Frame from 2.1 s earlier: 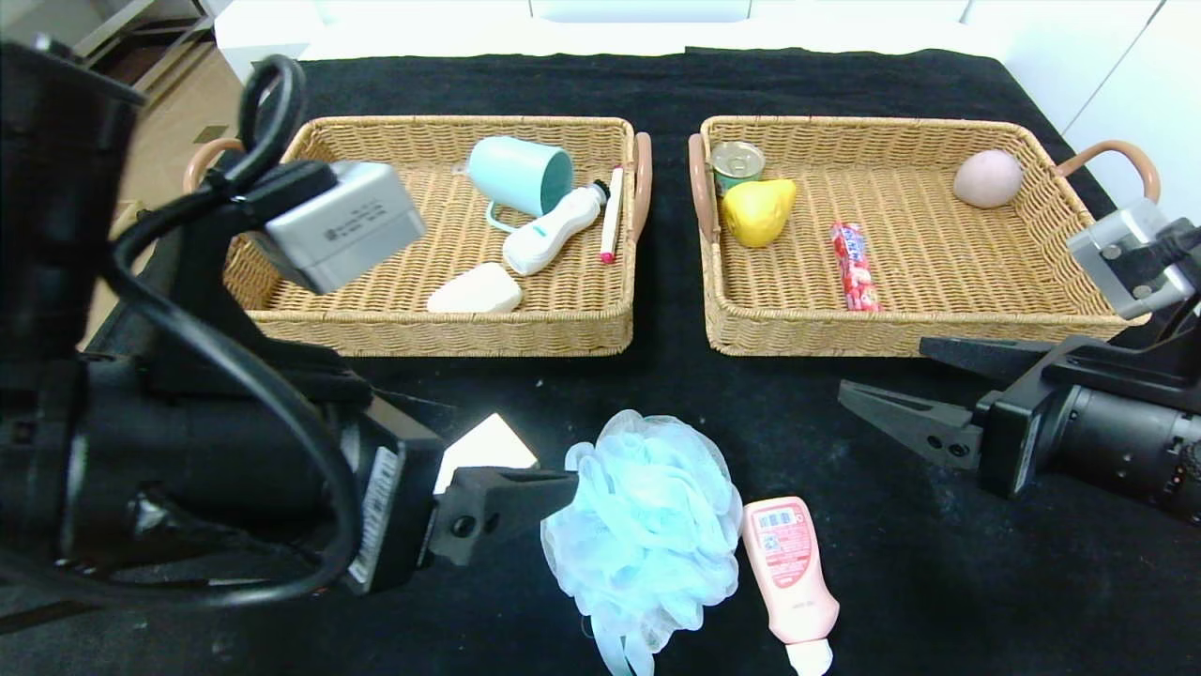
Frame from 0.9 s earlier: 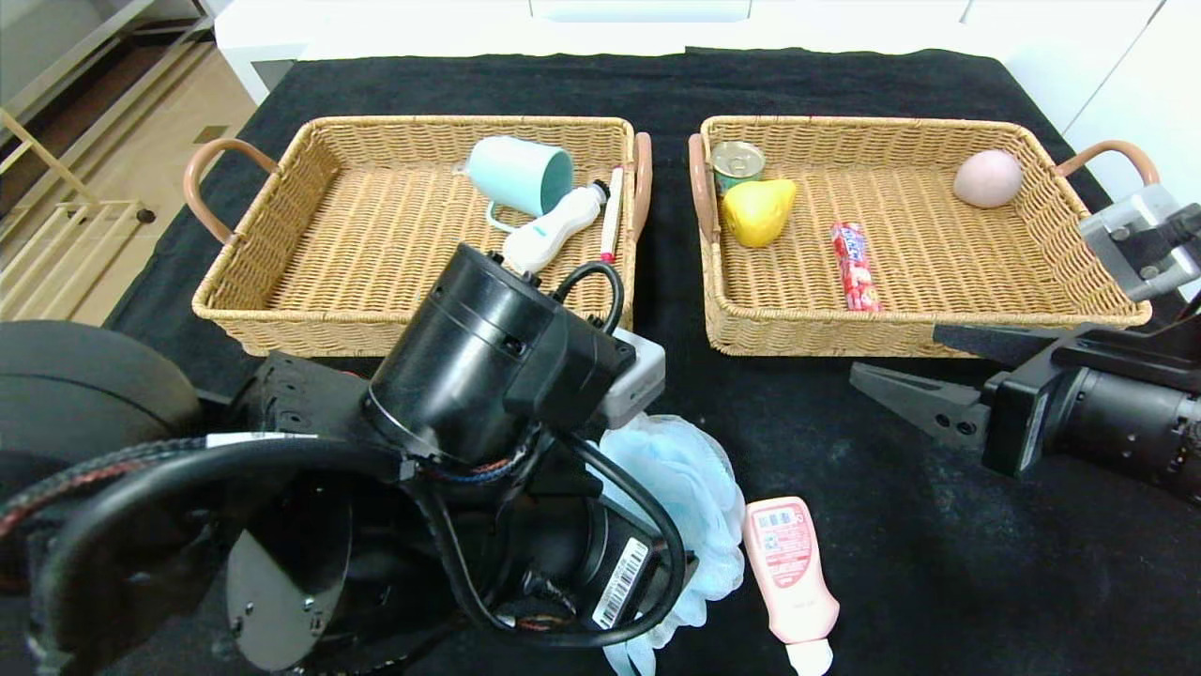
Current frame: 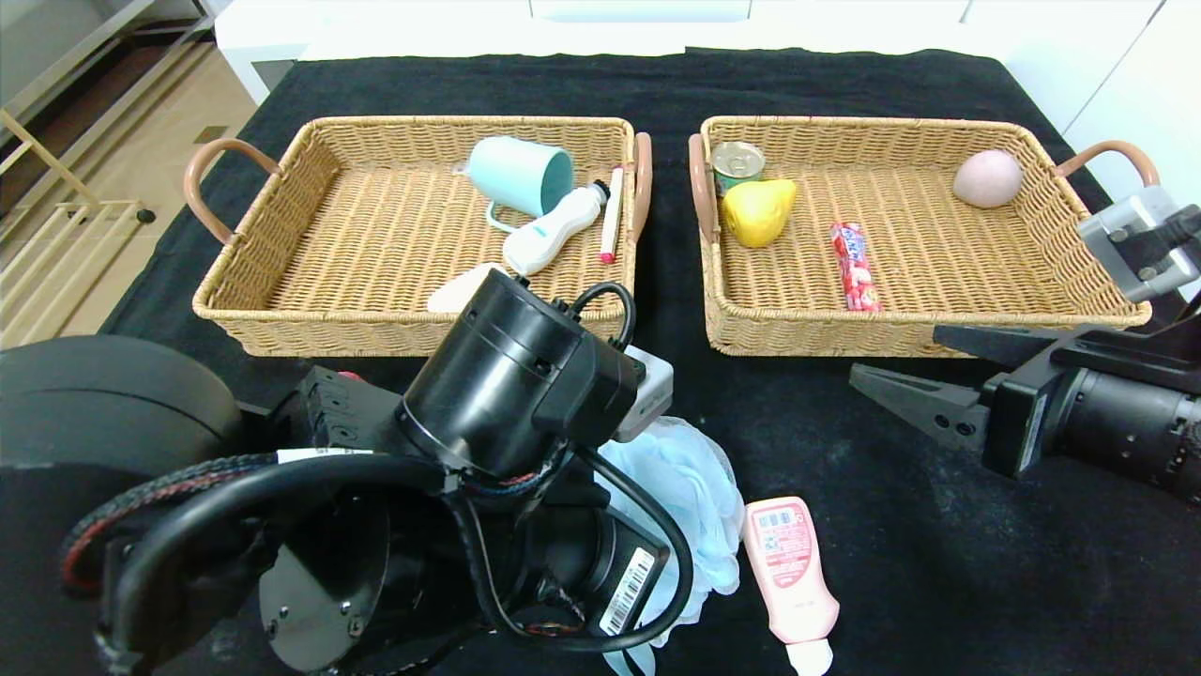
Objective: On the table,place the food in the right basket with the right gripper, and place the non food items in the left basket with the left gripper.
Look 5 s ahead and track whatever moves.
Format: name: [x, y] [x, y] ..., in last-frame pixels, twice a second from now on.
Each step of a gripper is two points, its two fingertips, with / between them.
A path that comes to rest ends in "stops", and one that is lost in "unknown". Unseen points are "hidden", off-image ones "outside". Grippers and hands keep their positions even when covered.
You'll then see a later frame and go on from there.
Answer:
light blue bath sponge: [647, 526] [634, 496] [594, 407] [493, 257] [443, 173] [432, 139] [438, 157] [431, 200] [355, 221] [302, 234] [298, 233]
left gripper: [616, 509]/[657, 554] [608, 482]/[639, 517] [576, 389]/[598, 417] [479, 247]/[493, 272] [436, 161]/[447, 186] [437, 120]/[448, 145] [446, 123]/[460, 153] [440, 114]/[467, 163] [453, 152]/[495, 206] [448, 234]/[506, 296] [420, 377]/[494, 448]
right gripper: [933, 332]/[850, 372] [927, 336]/[845, 376] [923, 342]/[842, 385] [913, 352]/[833, 398] [915, 351]/[835, 399] [922, 347]/[841, 394] stops

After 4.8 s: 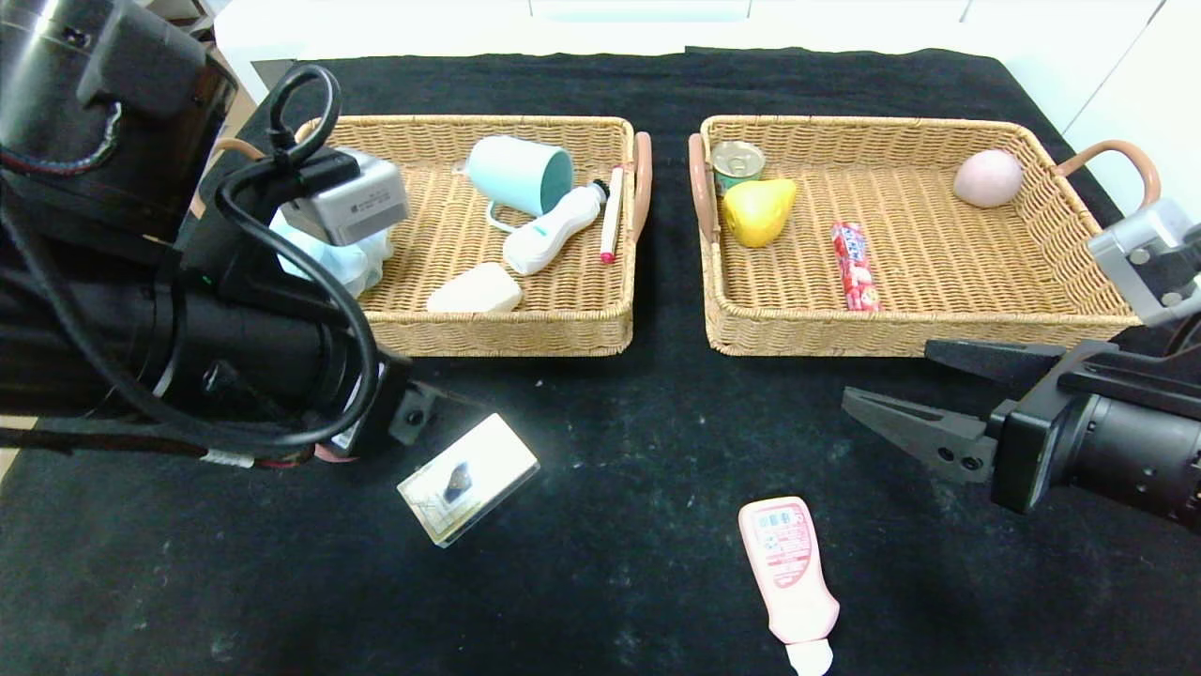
small flat card box: [467, 479] [467, 479] [467, 479] [467, 479] [467, 479] [467, 479] [475, 483] [475, 483] [468, 478] [476, 404] [490, 282]
left gripper: [422, 338]/[492, 407] [417, 436]/[497, 508] [417, 448]/[496, 521] [423, 449]/[500, 522] [431, 454]/[498, 520] [440, 460]/[494, 516] [452, 468]/[493, 513] [452, 468]/[493, 513] [446, 463]/[487, 508] [465, 383]/[506, 426] [493, 252]/[529, 291]

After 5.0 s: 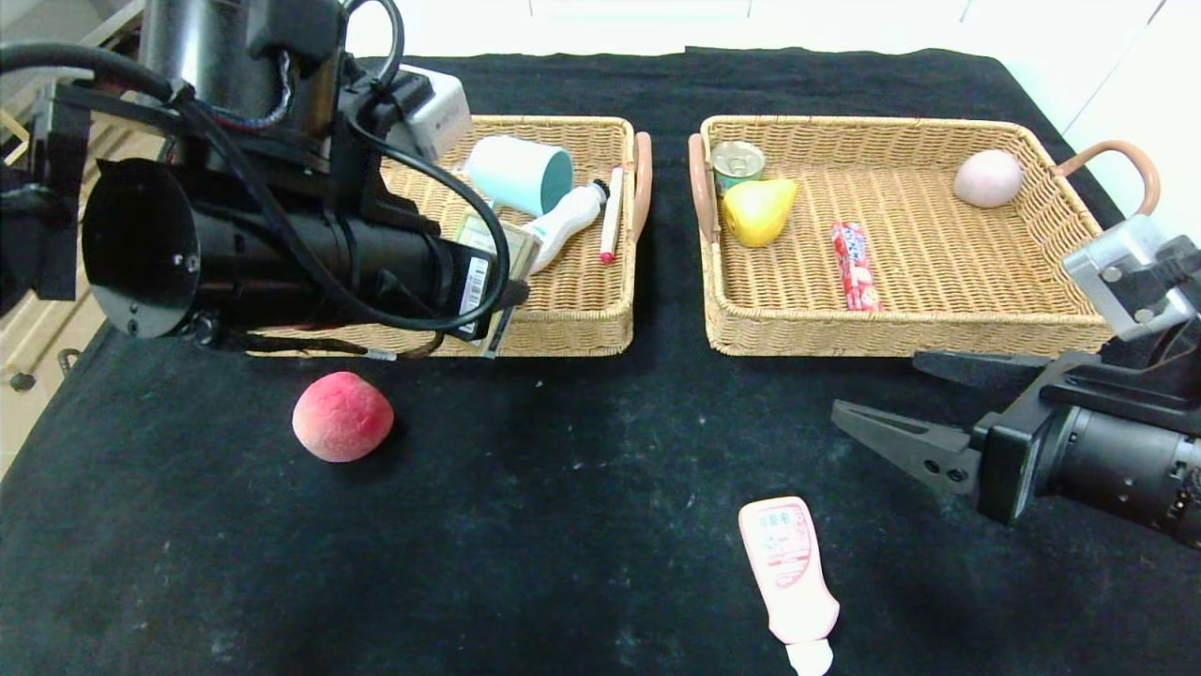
small flat card box: [490, 282] [495, 215] [488, 195] [491, 203] [497, 212] [500, 241] [486, 243] [472, 245] [462, 246] stops
left gripper: [493, 252]/[529, 291] [510, 183]/[545, 220] [501, 163]/[533, 199] [502, 170]/[539, 209] [494, 164]/[547, 219] [477, 165]/[544, 232] [443, 210]/[504, 276] [410, 254]/[464, 319] [382, 292]/[431, 355] [370, 308]/[415, 369] [358, 324]/[399, 383]

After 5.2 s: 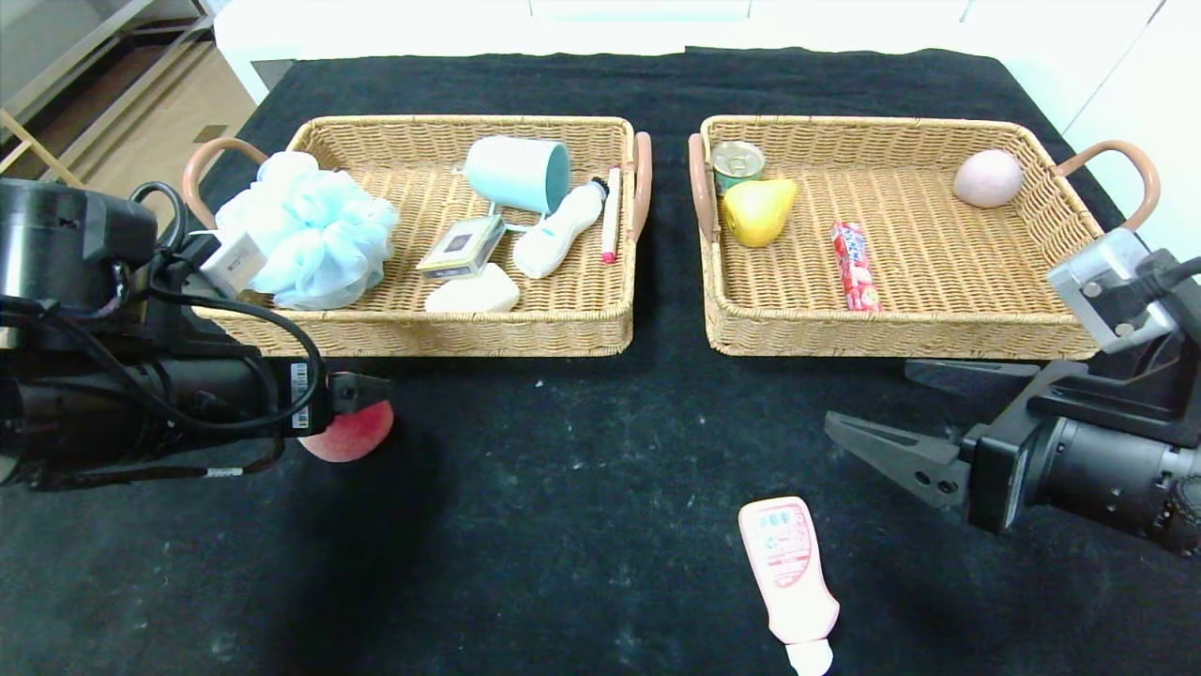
red peach: [342, 417] [341, 416] [340, 415] [350, 407] [402, 366] [545, 348] [661, 372] [669, 397] [677, 422] stops
left gripper: [353, 330]/[392, 389] [361, 353]/[404, 409] [364, 368]/[400, 413] [374, 361]/[410, 406] [424, 325]/[462, 370] [560, 314]/[602, 357] [661, 346]/[702, 389] [666, 372]/[709, 416] [672, 398]/[717, 443] [658, 388]/[727, 454] [629, 370]/[705, 436]
right gripper: [904, 368]/[824, 419] [902, 370]/[823, 422] [899, 372]/[820, 426] [900, 371]/[821, 425] [906, 366]/[826, 419] [925, 346]/[844, 394] [953, 323]/[869, 366] [954, 323]/[870, 366] [955, 323]/[871, 366] [952, 326]/[867, 371] [943, 335]/[859, 378]

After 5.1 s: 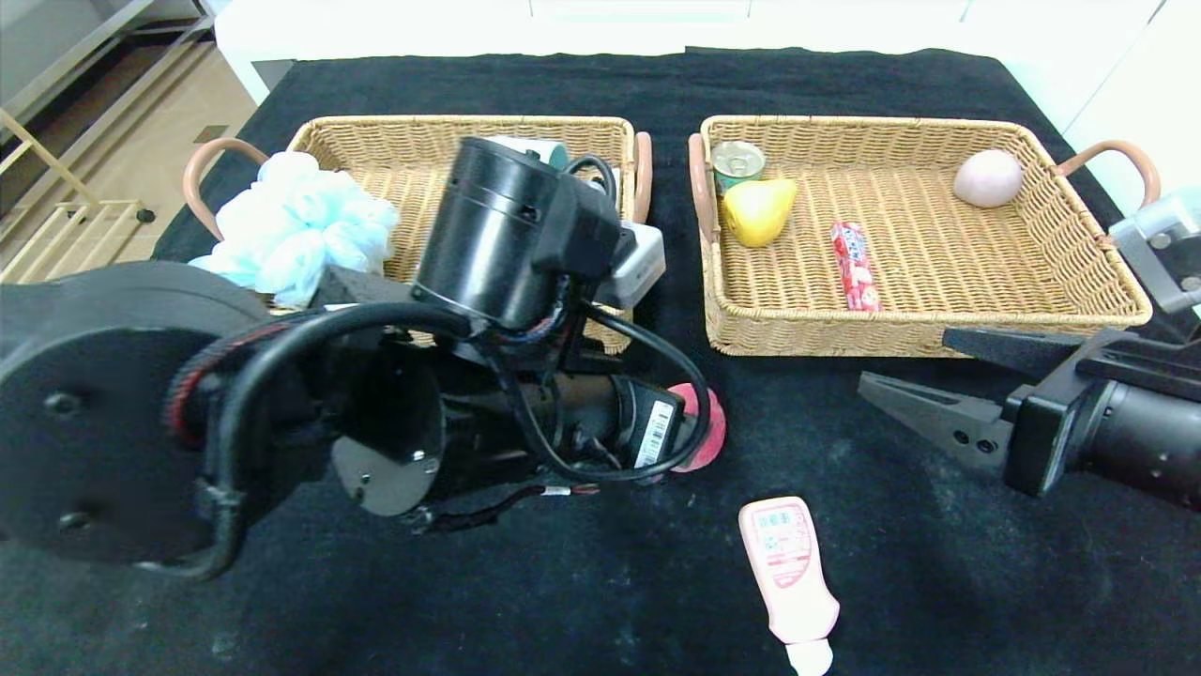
left gripper: [625, 368]/[702, 434] [555, 382]/[660, 462] [488, 414]/[592, 506] [448, 423]/[547, 524] [426, 419]/[524, 525] [414, 414]/[511, 524] stops
right gripper: [942, 336]/[858, 379] [935, 344]/[851, 387] [920, 358]/[839, 405] [868, 352]/[791, 403] [795, 331]/[722, 386] [748, 336]/[676, 395] [717, 358]/[645, 421] [687, 380]/[614, 447] [685, 389]/[614, 457] [691, 394]/[623, 462] [694, 400]/[632, 464]

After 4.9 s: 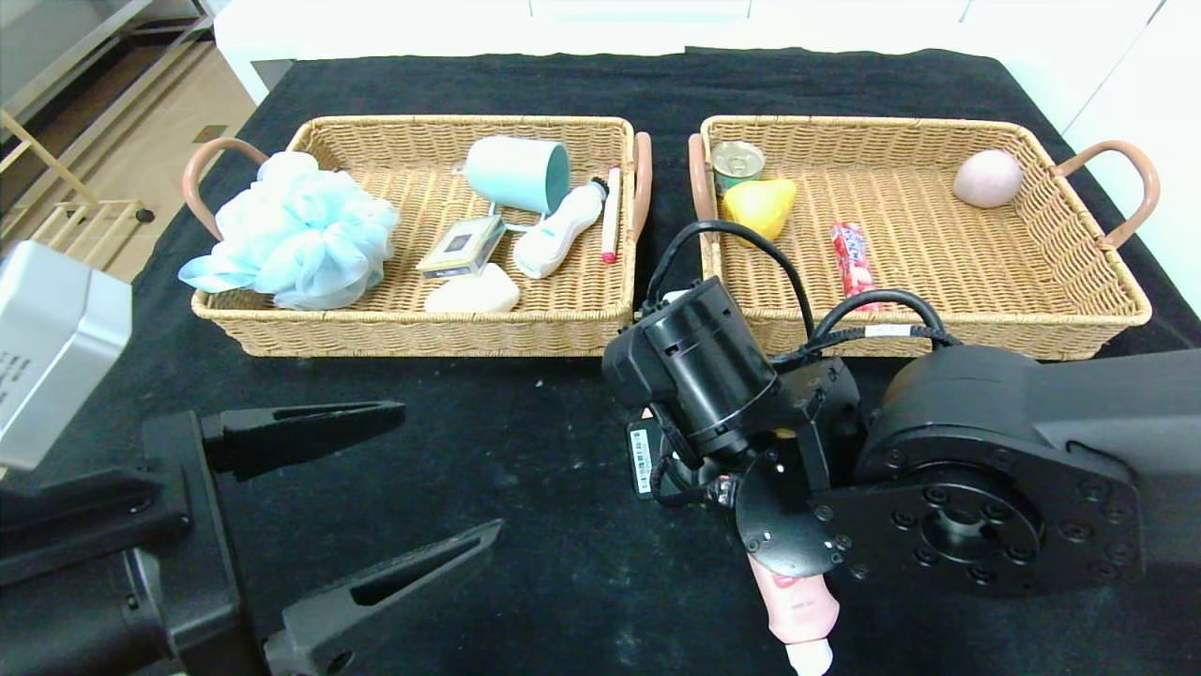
red peach: [683, 426] [683, 428] [683, 428] [709, 402] [777, 329] [847, 259] [871, 212] [860, 235] [848, 255] [839, 255] [839, 253]
right gripper: [694, 398]/[629, 466] [694, 406]/[642, 458] [694, 407]/[646, 458] [718, 376]/[668, 425] [773, 306]/[724, 349] [832, 237]/[787, 276] [852, 193]/[811, 227] [853, 204]/[811, 236] [855, 212]/[810, 244] [865, 198]/[803, 245] [865, 203]/[803, 255]

